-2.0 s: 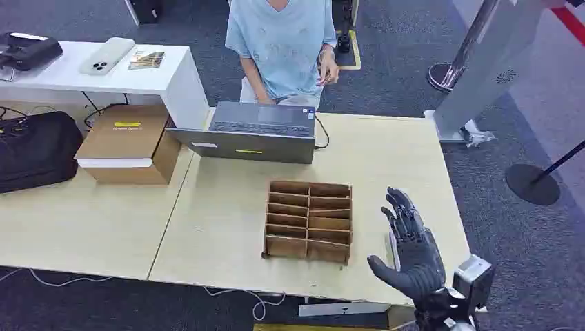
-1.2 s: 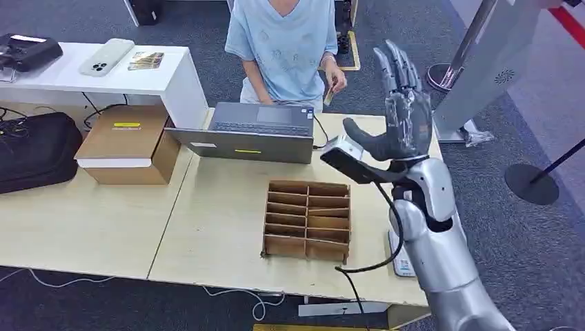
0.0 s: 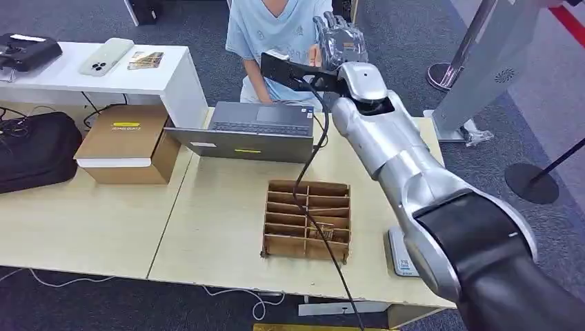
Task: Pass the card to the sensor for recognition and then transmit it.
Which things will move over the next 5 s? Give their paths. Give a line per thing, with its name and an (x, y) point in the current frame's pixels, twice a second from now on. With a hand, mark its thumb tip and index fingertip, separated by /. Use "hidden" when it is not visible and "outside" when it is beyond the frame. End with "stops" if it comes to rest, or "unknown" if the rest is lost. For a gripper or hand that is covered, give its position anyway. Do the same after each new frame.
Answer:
gold picture card: (315, 53) (317, 51) (317, 48) (298, 29) (327, 15) (408, 26) (457, 64) (507, 101) (512, 156) (485, 200) (457, 213)
robot hand: (315, 58)/(316, 18) (315, 52)/(313, 32) (312, 49)/(316, 37) (296, 25)/(305, 14) (336, 6)/(350, 3) (424, 18)/(434, 14) (471, 57)/(479, 49) (518, 96)/(524, 84) (522, 152)/(526, 140) (491, 197)/(500, 185) (463, 210)/(469, 200)
human hand on the right: (311, 55)/(317, 59) (314, 53)/(320, 57) (315, 53)/(322, 57) (327, 74)/(334, 80) (339, 104)/(348, 110) (344, 117)/(352, 120) stops

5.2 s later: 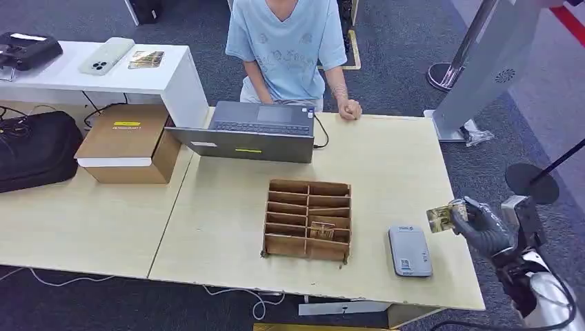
gold picture card: (447, 216) (445, 225) (431, 230) (426, 236) (422, 241) (419, 245) (418, 245) (418, 244) (422, 234) (441, 182) (439, 116)
robot hand: (453, 213)/(457, 203) (452, 222)/(455, 211) (437, 228)/(439, 217) (431, 232)/(433, 222) (427, 237)/(428, 226) (423, 241)/(425, 230) (422, 241)/(427, 231) (422, 242)/(428, 231) (426, 232)/(433, 222) (446, 180)/(453, 170) (437, 116)/(447, 103)

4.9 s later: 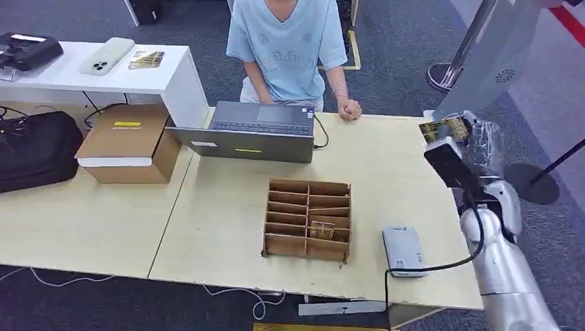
gold picture card: (444, 129) (390, 75) (344, 59) (329, 62) (324, 64) (319, 63) (307, 70) (287, 90) hidden hidden hidden
robot hand: (445, 128)/(454, 116) (384, 77)/(389, 61) (341, 62)/(334, 41) (328, 65)/(317, 45) (323, 69)/(313, 52) (322, 71)/(310, 41) (311, 65)/(307, 15) (304, 62)/(327, 1) (333, 91)/(369, 23) (367, 140)/(407, 69) (393, 188)/(440, 122)
human hand on the right: (344, 116)/(353, 118) (344, 116)/(353, 118) (344, 116)/(352, 119) (335, 103)/(343, 105) (322, 80)/(329, 82) (315, 72)/(323, 75) (303, 75)/(305, 80) (289, 88)/(288, 95) (281, 99)/(282, 105) (280, 102)/(281, 109) (281, 103)/(282, 110)

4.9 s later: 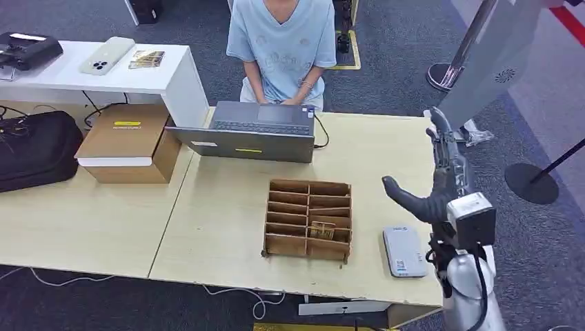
robot hand: (387, 180)/(432, 111) (420, 219)/(473, 168) (394, 232)/(426, 177) (362, 238)/(381, 185) (360, 230)/(368, 189) (363, 230)/(367, 202) (357, 236)/(360, 208) (346, 240)/(349, 210) (336, 240)/(337, 212) (329, 241)/(329, 214) (328, 241)/(327, 215)

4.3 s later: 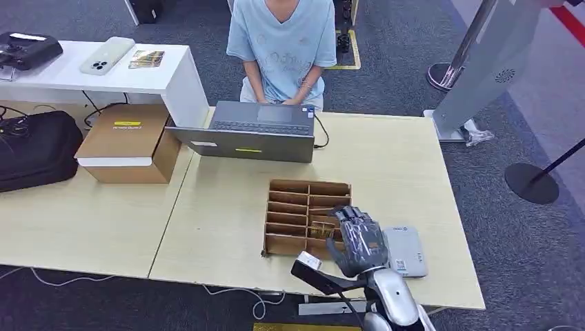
gold picture card: (322, 231) (322, 231) (322, 231) (322, 231) (323, 232) (318, 228) (313, 222) (316, 184) (311, 101) (294, 55) (304, 58)
robot hand: (329, 240)/(330, 213) (328, 241)/(328, 214) (327, 241)/(326, 216) (326, 240)/(325, 218) (326, 236)/(325, 224) (325, 230)/(325, 220) (323, 225)/(323, 214) (325, 187)/(325, 176) (314, 104)/(313, 92) (298, 58)/(296, 43) (308, 60)/(304, 44)

